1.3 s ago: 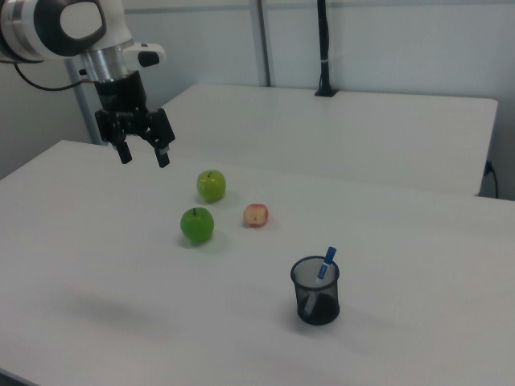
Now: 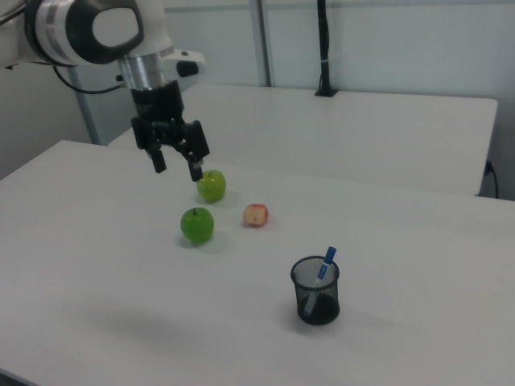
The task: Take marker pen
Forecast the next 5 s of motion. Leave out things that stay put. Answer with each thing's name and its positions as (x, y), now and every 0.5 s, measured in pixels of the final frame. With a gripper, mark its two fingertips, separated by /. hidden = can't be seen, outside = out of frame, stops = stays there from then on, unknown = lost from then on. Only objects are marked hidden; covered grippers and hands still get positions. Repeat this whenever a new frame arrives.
blue and white marker pen: (320, 281) (320, 281) (320, 281) (320, 281) (320, 281) (320, 281) (321, 280) (323, 278) (324, 276) (317, 256) (308, 231)
gripper: (196, 178)/(163, 171) (252, 201)/(217, 191) (295, 212)/(260, 200) (334, 232)/(299, 218) (350, 250)/(317, 237) (348, 259)/(326, 250) (343, 258)/(331, 253) (340, 256)/(333, 254) (340, 255)/(334, 252) (343, 219)/(336, 217) (336, 181)/(329, 179)

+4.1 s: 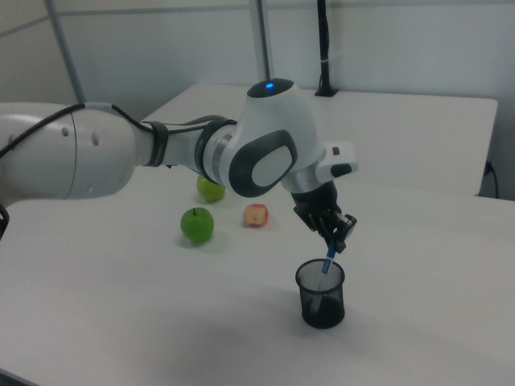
blue and white marker pen: (324, 276) (315, 250) (305, 225) (263, 212) (180, 216) (138, 232) (124, 253) (126, 261) (131, 268) (135, 276) (135, 277)
gripper: (342, 249)/(335, 247) (342, 209)/(335, 206) (335, 180)/(328, 178) (279, 182)/(273, 181) (196, 189)/(190, 188) (146, 207)/(140, 205) (144, 233)/(138, 232) (146, 242)/(140, 241) (149, 242)/(139, 240) (159, 239)/(129, 232) (162, 223)/(131, 216)

